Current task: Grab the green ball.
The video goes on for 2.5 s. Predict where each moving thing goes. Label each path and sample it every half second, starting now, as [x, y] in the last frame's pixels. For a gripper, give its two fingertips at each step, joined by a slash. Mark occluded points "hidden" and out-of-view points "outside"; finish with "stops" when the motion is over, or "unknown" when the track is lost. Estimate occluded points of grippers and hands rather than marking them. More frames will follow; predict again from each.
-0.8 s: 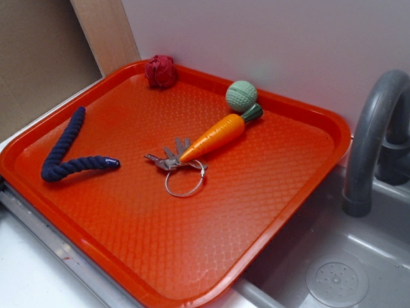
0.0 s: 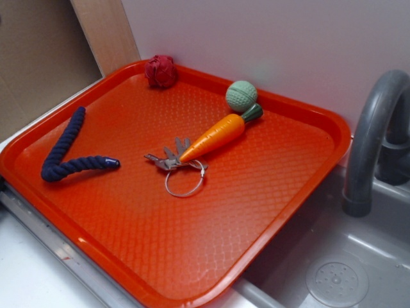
green dimpled ball: [242, 96] [242, 96] [242, 96] [242, 96] [245, 97] [227, 96]
robot's right gripper: outside [89, 67]/[107, 66] [180, 79]/[203, 74] [214, 95]/[239, 90] [234, 108]/[251, 108] [231, 111]/[241, 112]

